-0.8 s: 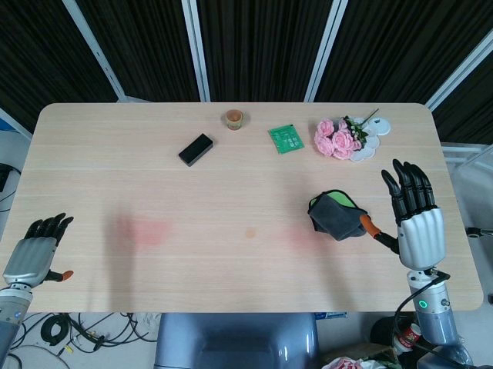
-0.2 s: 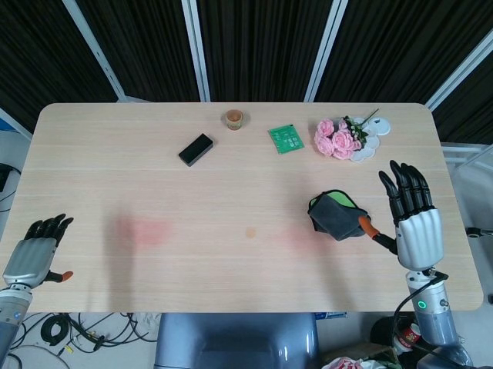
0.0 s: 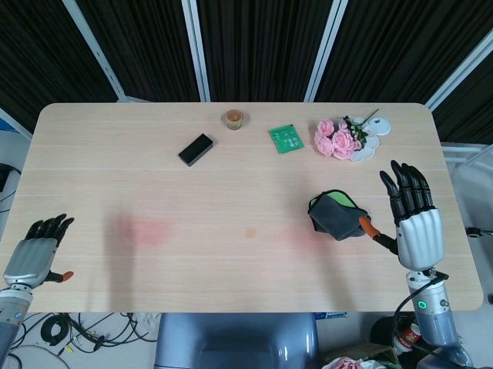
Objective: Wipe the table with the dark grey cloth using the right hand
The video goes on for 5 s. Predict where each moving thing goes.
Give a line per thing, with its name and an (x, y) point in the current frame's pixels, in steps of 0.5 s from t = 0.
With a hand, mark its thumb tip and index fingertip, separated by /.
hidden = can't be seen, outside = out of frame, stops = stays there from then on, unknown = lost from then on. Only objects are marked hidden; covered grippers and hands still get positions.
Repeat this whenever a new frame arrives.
dark grey cloth with green lining: (337, 215) (337, 215) (337, 215) (337, 215) (336, 216) (334, 217) (330, 224) (294, 235) (258, 244) (272, 237) (312, 223)
left robot hand: (73, 272)/(74, 218) (74, 271)/(75, 216) (75, 264)/(73, 210) (76, 260)/(74, 205) (77, 259)/(74, 204) stops
right robot hand: (360, 217)/(381, 171) (361, 218)/(378, 171) (361, 224)/(369, 176) (351, 231)/(354, 185) (341, 236)/(340, 192) (330, 236)/(328, 199) (322, 229)/(319, 207) (285, 232)/(281, 218) (250, 239)/(246, 226) (266, 228)/(262, 216) (307, 213)/(303, 200)

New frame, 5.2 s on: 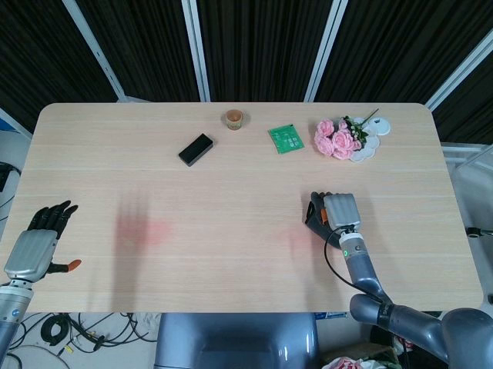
dark grey cloth with green lining: (327, 221) (284, 235) (249, 254) (268, 234) (307, 209) (299, 212) (268, 226) (268, 226) (300, 213) (337, 203) (339, 206)
right robot hand: (323, 210)/(319, 197) (266, 238)/(260, 226) (232, 258)/(225, 245) (254, 231)/(249, 218) (300, 202)/(296, 189) (288, 208)/(284, 196) (250, 227)/(245, 214) (254, 224)/(249, 210) (288, 206)/(285, 193) (329, 194)/(329, 180) (338, 201)/(340, 167)

